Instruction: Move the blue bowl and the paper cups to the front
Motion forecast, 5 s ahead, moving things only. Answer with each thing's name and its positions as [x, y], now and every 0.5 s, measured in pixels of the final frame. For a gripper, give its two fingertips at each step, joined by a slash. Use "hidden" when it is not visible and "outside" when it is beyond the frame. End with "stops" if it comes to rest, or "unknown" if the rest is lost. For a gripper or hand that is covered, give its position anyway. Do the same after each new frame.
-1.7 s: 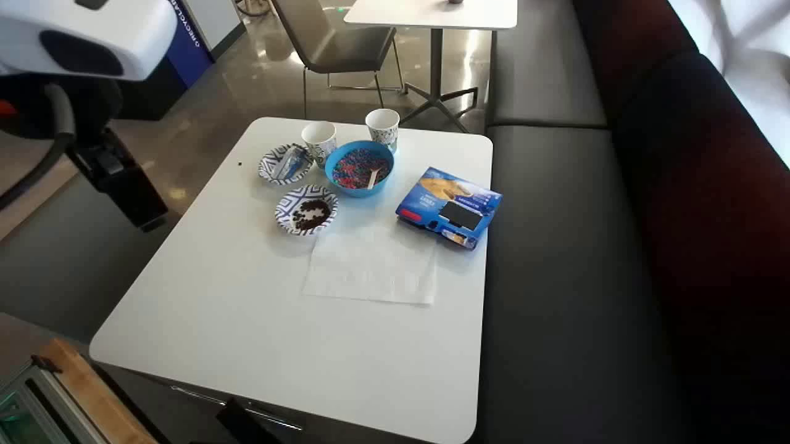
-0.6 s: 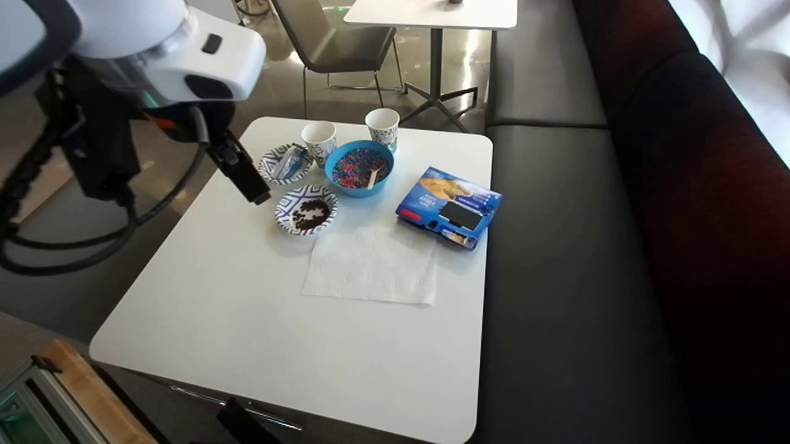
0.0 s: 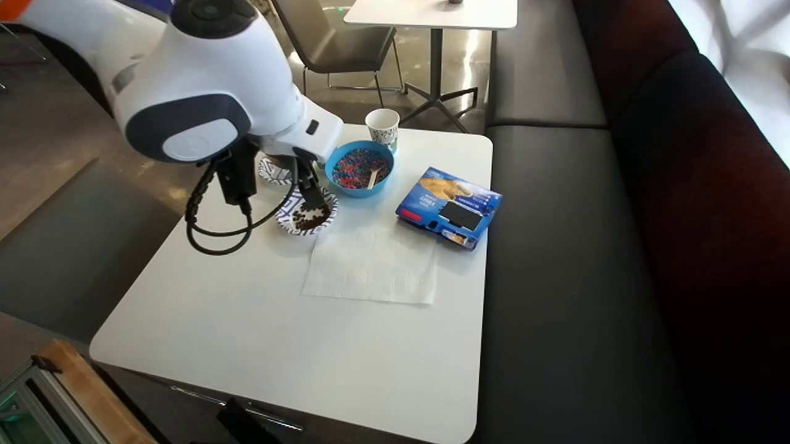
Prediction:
blue bowl with colorful beads and spoon: [359, 169] [359, 169] [359, 169] [359, 169] [360, 169] [360, 170] [360, 170] [357, 170] [353, 173] [351, 184] [336, 200]
gripper: [319, 201]/[303, 164] [347, 198]/[337, 165] [359, 199]/[349, 166] [351, 197]/[343, 166] [355, 191]/[351, 179] [360, 196]/[357, 185] [361, 194]/[360, 188] [361, 191]/[360, 189] [357, 195]/[357, 193] [357, 210]/[356, 208] [341, 230]/[340, 228]

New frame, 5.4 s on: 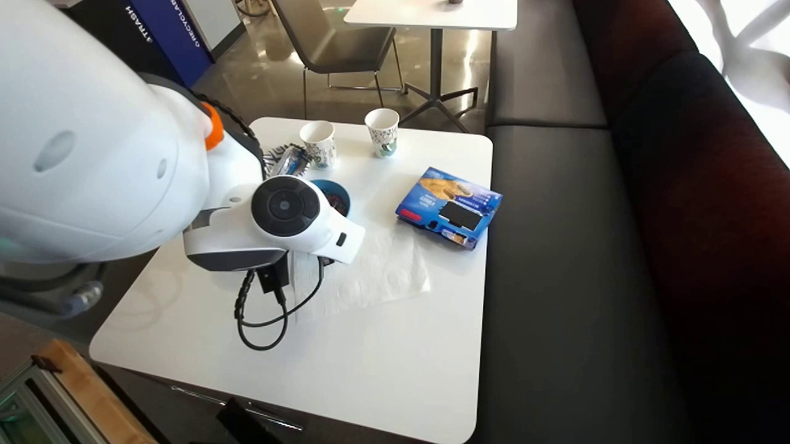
blue bowl with colorful beads and spoon: [314, 211] [300, 228] [301, 237] stops
gripper: [322, 240]/[322, 238] [311, 259]/[310, 256] [312, 271]/[309, 263] [299, 243]/[285, 211] [296, 206]/[270, 170] [299, 175]/[268, 146] [311, 170]/[273, 148] [344, 142]/[301, 134] [372, 126]/[336, 133] [379, 120]/[345, 130] [374, 118]/[340, 127]

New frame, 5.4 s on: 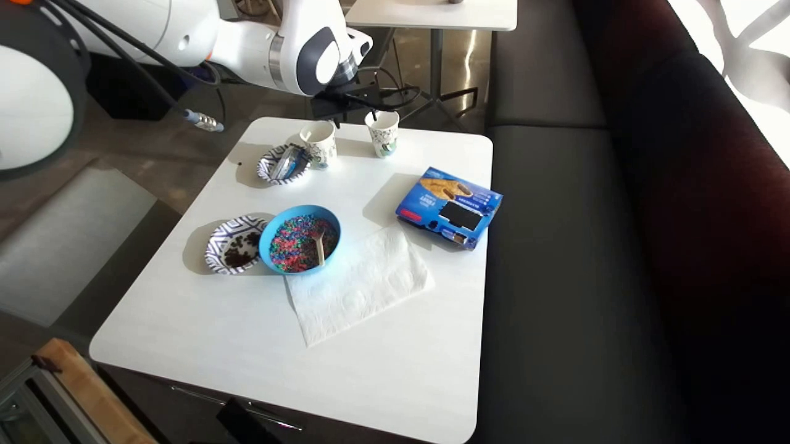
gripper: [375, 118]/[341, 126] [376, 117]/[343, 120] [384, 126]/[351, 126] [383, 133]/[351, 132] [378, 138]/[345, 136] [377, 131]/[344, 128] [374, 128]/[342, 125] [371, 131]/[338, 125] [371, 130]/[338, 123] [362, 131]/[329, 124] [362, 133]/[329, 129]

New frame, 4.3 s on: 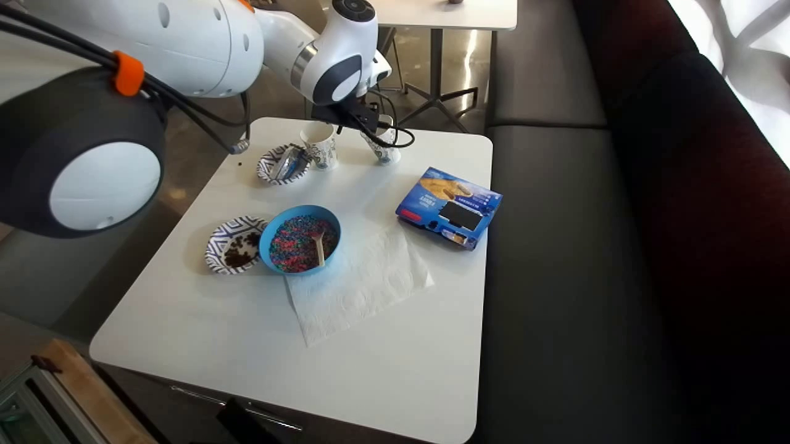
patterned paper cup: [320, 144] [320, 144] [320, 144] [320, 145] [322, 146] [325, 144] [332, 142] [335, 141] [337, 141] [332, 141] [329, 141]
gripper: [364, 129]/[331, 122] [361, 133]/[328, 127] [365, 134]/[331, 131] [366, 129]/[333, 130] [368, 127]/[336, 133] [372, 132]/[340, 139] [373, 139]/[346, 145] [371, 140]/[348, 146] [368, 140]/[347, 145] [360, 137]/[340, 142] [355, 136]/[338, 140]

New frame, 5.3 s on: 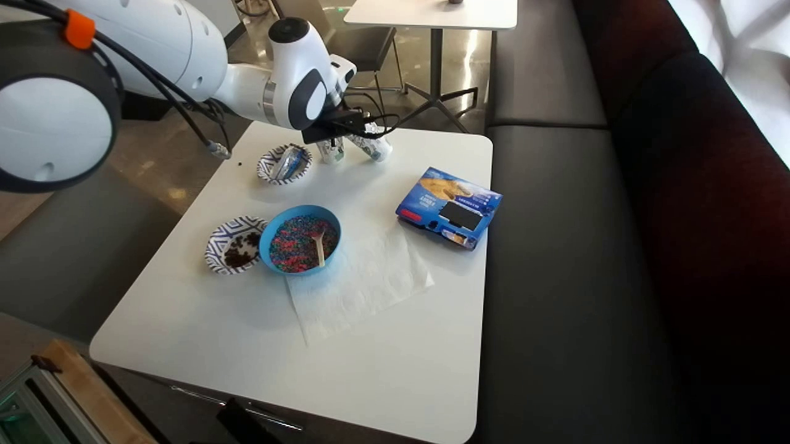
patterned paper cup: [328, 141] [332, 139] [338, 138] [339, 141] [339, 143] [340, 145] [343, 143] [339, 143] [332, 149] [328, 163] [326, 186]
patterned paper cup: [370, 141] [376, 138] [383, 138] [380, 140] [377, 143] [375, 144] [372, 144] [368, 146] [364, 153] [360, 171] [359, 194]
gripper: [353, 135]/[340, 138] [361, 133]/[344, 137] [373, 137]/[350, 143] [373, 142]/[349, 147] [367, 145]/[347, 149] [362, 147]/[353, 149] [359, 143]/[358, 143] [355, 143]/[353, 143] [351, 147]/[350, 148] [347, 164]/[345, 164] [345, 187]/[343, 187]

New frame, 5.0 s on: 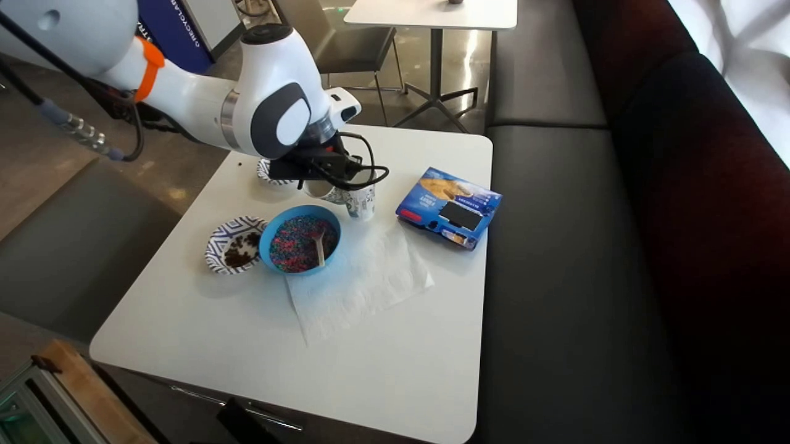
gripper: [345, 187]/[343, 187] [346, 194]/[344, 194] [356, 193]/[332, 193] [363, 187]/[327, 187] [359, 179]/[322, 177] [347, 165]/[309, 164] [347, 166]/[308, 171] [357, 165]/[322, 173] [349, 174]/[337, 177] [340, 166]/[339, 167] [343, 167]/[341, 167]

